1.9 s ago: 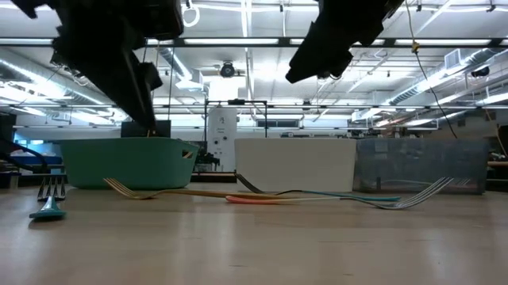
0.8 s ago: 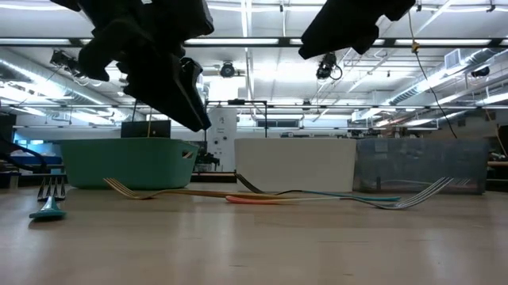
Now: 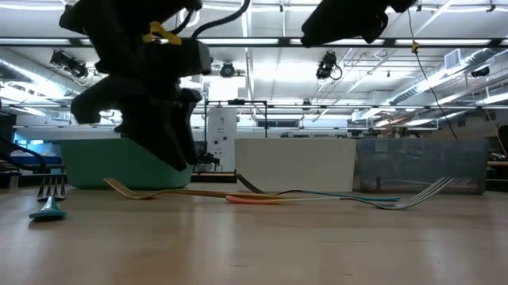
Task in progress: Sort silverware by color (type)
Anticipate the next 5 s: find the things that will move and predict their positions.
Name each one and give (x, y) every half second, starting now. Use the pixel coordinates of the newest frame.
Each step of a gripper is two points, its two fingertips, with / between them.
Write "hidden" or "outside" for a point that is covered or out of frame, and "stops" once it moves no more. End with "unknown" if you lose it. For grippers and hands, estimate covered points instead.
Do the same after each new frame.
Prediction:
gold fork: (194, 192) (194, 192) (194, 192) (194, 192) (194, 192) (194, 192) (194, 192) (194, 192) (186, 186) (165, 174) (153, 159)
robot's left gripper: (195, 163)/(186, 169) (194, 170)/(184, 177) (186, 173)/(179, 172) (190, 171)/(186, 168) (195, 177)/(191, 175) (172, 199)/(167, 200) (168, 200)/(163, 202) (167, 201)/(163, 202) (165, 201)/(165, 202) (142, 177)/(141, 177) (132, 158)/(132, 158)
robot's right gripper: (305, 35)/(305, 45) (309, 69)/(309, 76) (308, 66)/(308, 73) (306, 66)/(306, 73) (306, 66)/(306, 73) (305, 66)/(305, 73) (304, 64)/(304, 71) (304, 64)/(304, 71) (302, 66)/(302, 72) (299, 68)/(299, 73) (295, 72)/(295, 76)

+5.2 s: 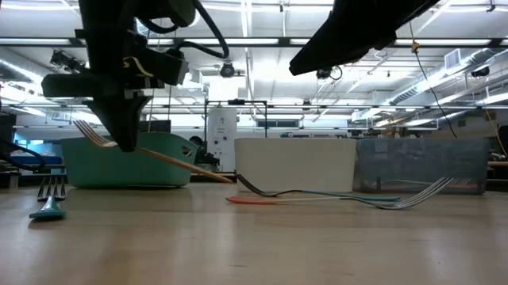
gold fork: (151, 153) (159, 113) (147, 116) (140, 118) hidden hidden hidden hidden hidden hidden hidden
robot's left gripper: (130, 151)/(129, 151) (141, 114)/(140, 115) (134, 111)/(134, 111) (124, 124)/(124, 125) (130, 132)/(130, 133) (123, 149)/(123, 149) (117, 159)/(117, 159) (117, 160)/(118, 161) (117, 160)/(118, 161) (127, 156)/(128, 157) (145, 150)/(148, 149)
robot's right gripper: (292, 69)/(292, 73) (290, 66)/(290, 70) (289, 65)/(290, 69) (287, 62)/(288, 67) (284, 57)/(285, 62) (285, 56)/(285, 62) (284, 54)/(284, 60) (284, 54)/(284, 60) (284, 53)/(284, 60) (283, 51)/(283, 57) (281, 48)/(280, 53)

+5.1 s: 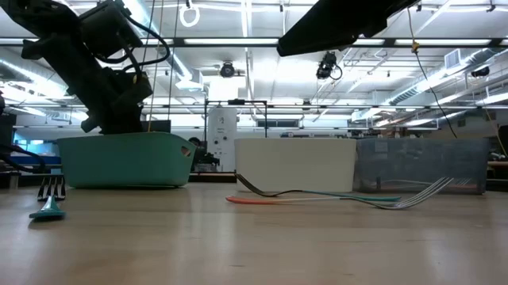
robot's left gripper: (146, 150)/(148, 149) (146, 150)/(148, 149) (146, 150)/(148, 149) (146, 150)/(148, 149) (146, 150)/(148, 149) (146, 150)/(148, 149) (145, 150)/(148, 149) (146, 150)/(148, 149) (168, 132)/(171, 130) (184, 77)/(184, 73) (145, 55)/(140, 50)
robot's right gripper: (280, 49)/(280, 54) (270, 48)/(270, 52) (271, 40)/(270, 46) (269, 43)/(268, 49) (268, 47)/(268, 53) (268, 47)/(268, 53) (268, 47)/(268, 53) (268, 46)/(268, 53) (271, 49)/(270, 55) (291, 80)/(290, 85) (299, 91)/(297, 96)

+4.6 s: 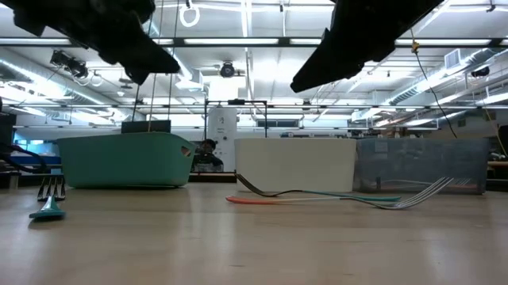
teal-handled fork: (50, 201) (50, 201) (50, 201) (50, 201) (50, 201) (51, 201) (58, 201) (86, 170) (174, 117) (237, 98) (277, 104)
robot's left gripper: (180, 70)/(178, 67) (139, 56)/(134, 51) (135, 82)/(130, 77) (127, 87)/(111, 74) (108, 117)/(86, 107) (68, 189)/(37, 193) (49, 209)/(45, 210) (82, 170)/(82, 170) (184, 100)/(184, 100) (233, 98)/(233, 98) (277, 105)/(277, 105)
robot's right gripper: (294, 85)/(293, 89) (299, 91)/(297, 96) (299, 90)/(297, 96) (300, 90)/(298, 96) (296, 84)/(294, 91) (298, 79)/(295, 86) (298, 79)/(295, 86) (296, 86)/(295, 93) (320, 84)/(320, 87) (331, 87)/(330, 87) (354, 80)/(354, 80)

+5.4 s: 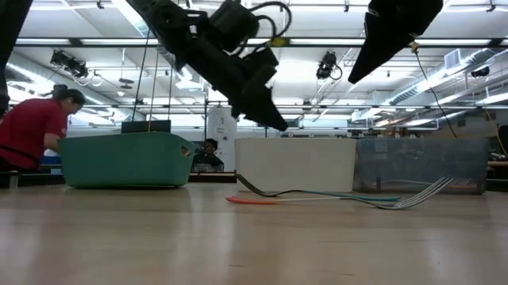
teal-handled fork: (284, 128) (289, 145) hidden hidden hidden hidden hidden hidden hidden hidden hidden
robot's left gripper: (285, 127)/(285, 127) (277, 148)/(277, 148) (278, 145)/(281, 144) (278, 88)/(279, 87) (248, 86)/(245, 85) (209, 111)/(204, 110) (186, 130)/(177, 131) (183, 122)/(175, 123) (238, 66)/(237, 63) (253, 11)/(251, 2) (227, 78)/(225, 72)
robot's right gripper: (352, 83)/(352, 82) (353, 82)/(354, 82) (353, 82)/(354, 82) (350, 80)/(351, 80) (347, 79)/(348, 79) (340, 74)/(340, 76) (329, 98)/(328, 102) (323, 111)/(322, 118) (310, 138)/(309, 143) (310, 129)/(312, 137) (319, 133)/(321, 140)

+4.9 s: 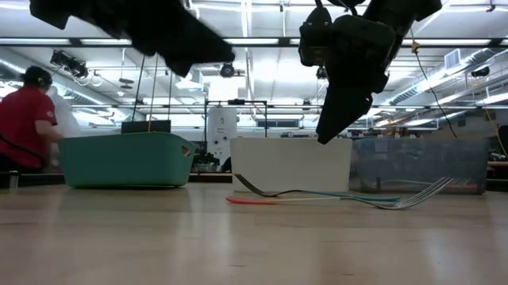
teal-handled fork: (314, 192) (314, 192) (314, 192) (313, 194) (302, 170) (286, 136) (281, 122) (287, 136) hidden hidden hidden
robot's left gripper: (235, 56)/(232, 48) (214, 104)/(212, 99) (200, 108)/(198, 103) (182, 92)/(180, 85) (168, 90)/(164, 82) (162, 90)/(157, 82) (168, 90)/(165, 84) (169, 89)/(166, 83) (159, 92)/(156, 85) (156, 91)/(152, 84) (164, 93)/(162, 87)
robot's right gripper: (319, 134)/(321, 141) (313, 143)/(314, 147) (305, 184)/(307, 181) (304, 198)/(304, 197) (301, 185)/(301, 185) (282, 136)/(282, 136) (277, 119)/(277, 118) (284, 136)/(285, 136) (279, 142)/(279, 142) (286, 157)/(287, 156) (285, 155)/(288, 154)

